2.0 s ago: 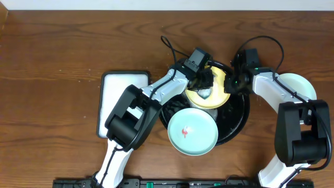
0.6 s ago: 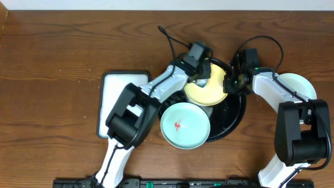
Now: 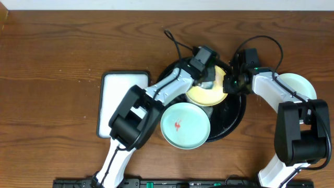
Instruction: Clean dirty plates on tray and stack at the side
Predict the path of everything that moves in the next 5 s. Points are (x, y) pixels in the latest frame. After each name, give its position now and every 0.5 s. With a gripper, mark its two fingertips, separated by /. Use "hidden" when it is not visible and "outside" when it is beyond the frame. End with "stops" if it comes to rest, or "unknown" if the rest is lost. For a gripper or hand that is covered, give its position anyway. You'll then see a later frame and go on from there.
yellow plate: (207, 85) (204, 86) (203, 88) (204, 88) (203, 89) (202, 89) (203, 90) (205, 88) (212, 81) (219, 74) (218, 75)
mint green plate: (185, 125) (185, 127) (185, 128) (185, 128) (185, 130) (182, 128) (180, 128) stops
green and yellow sponge: (207, 80) (197, 84) (194, 87) (204, 95) (196, 95) (190, 87) (159, 85) (127, 87) (125, 93) (123, 100) (123, 100)
robot's left gripper: (206, 72)/(207, 72) (188, 69)/(190, 69) (197, 79)/(198, 79) (209, 90)/(210, 90) (197, 92)/(199, 92) (185, 77)/(187, 77) (159, 59)/(161, 59) (120, 86)/(125, 86) (110, 93)/(130, 88) stops
robot's right gripper: (228, 88)/(228, 88) (227, 88)/(227, 88) (225, 89)/(225, 89) (225, 89)/(225, 89) (225, 89)/(225, 89) (224, 89)/(224, 89) (224, 89)/(224, 89) (229, 85)/(229, 85) (231, 75)/(231, 75) (230, 68)/(230, 68) (227, 65)/(227, 65)

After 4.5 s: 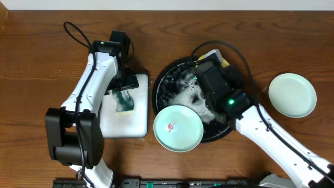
yellow plate: (219, 74) (218, 75) (216, 75) (215, 75) (214, 74) (214, 74) (214, 74) (214, 74) (214, 73) (250, 71) (281, 80)
robot's right gripper: (230, 68)/(230, 68) (227, 65)/(227, 65) (226, 63)/(226, 63) (226, 63)/(226, 63) (226, 64)/(226, 64) (226, 64)/(226, 64) (226, 64)/(226, 64) (226, 64)/(226, 64) (228, 64)/(228, 64) (258, 71)/(258, 71) (315, 94)/(315, 94)

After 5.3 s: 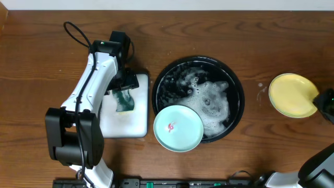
mint green plate: (178, 128) (178, 128) (179, 130) (185, 129) (195, 104) (196, 105) (190, 107) (191, 107) (198, 103) (201, 103) (201, 103)
robot's left gripper: (110, 93)/(131, 88) (110, 93)/(131, 88) (110, 93)/(131, 88) (110, 93)/(131, 88) (110, 93)/(131, 88) (111, 93)/(132, 88) (113, 94)/(134, 88) (113, 94)/(134, 88) (113, 94)/(134, 88) (117, 97)/(130, 94) (123, 99)/(128, 98)
robot's right gripper: (318, 101)/(325, 109) (270, 77)/(281, 82) (200, 127)/(211, 123) (205, 122)/(205, 122) (217, 93)/(217, 93) (224, 96)/(231, 95) (218, 100)/(224, 99) (208, 101)/(213, 99) (220, 99)/(220, 99) (224, 99)/(224, 99) (224, 99)/(224, 99)

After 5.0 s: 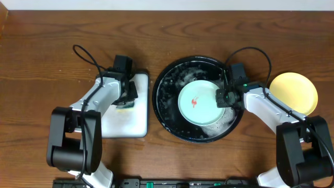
green and yellow sponge: (125, 99) (123, 107) (124, 93) (149, 95) (174, 97) (195, 99) (198, 101) (203, 110) (206, 105) (209, 96) (201, 90)
rectangular soap foam tray: (124, 104) (124, 112) stops
robot's left gripper: (123, 99)/(128, 98) (122, 105)/(124, 105) (124, 90)/(126, 89) (167, 84)/(169, 84) (204, 95)/(206, 95) (190, 95)/(192, 95) (197, 98)/(199, 98) (208, 111)/(209, 111) (189, 98)/(190, 97) (209, 93)/(211, 92) (201, 87)/(202, 87)

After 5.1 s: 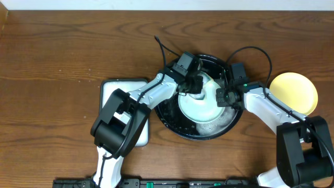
mint green plate: (201, 101) (200, 102) (200, 104) (202, 103) (201, 102) (200, 102) (200, 101) (202, 99) (208, 92) (212, 88) (213, 88)
green and yellow sponge: (198, 89) (186, 98) (192, 101) (209, 100) (201, 109) (188, 90) (175, 70) (146, 95) (133, 107) (125, 114) (125, 114)
robot's left gripper: (198, 86)/(199, 87) (185, 97)/(186, 97) (193, 100)/(195, 100) (211, 101)/(213, 100) (200, 109)/(201, 108) (188, 91)/(190, 91) (173, 69)/(174, 69) (134, 91)/(136, 91) (116, 108)/(129, 103) (113, 109)/(133, 102) (113, 109)/(133, 102)
robot's right gripper: (224, 99)/(224, 99) (223, 99)/(223, 99) (223, 100)/(223, 100) (225, 100)/(225, 100) (223, 100)/(223, 100) (223, 100)/(223, 100) (223, 100)/(223, 100) (223, 100)/(223, 100) (228, 88)/(228, 88) (235, 78)/(235, 78) (225, 79)/(225, 79)

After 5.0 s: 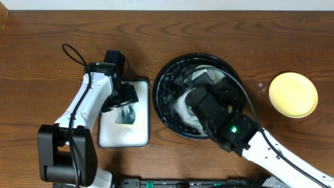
mint green plate: (213, 88) (212, 88) (213, 89) (213, 89) (213, 90) (213, 90) (213, 90) (213, 90) (213, 90) (217, 87) (233, 81)
robot's right gripper: (225, 79)/(225, 79) (221, 75)/(221, 75) (219, 76)/(219, 76) (219, 76)/(219, 76) (220, 76)/(220, 76) (220, 76)/(220, 76) (220, 76)/(220, 76) (220, 76)/(220, 76) (221, 76)/(221, 76) (224, 74)/(224, 74) (246, 75)/(246, 75)

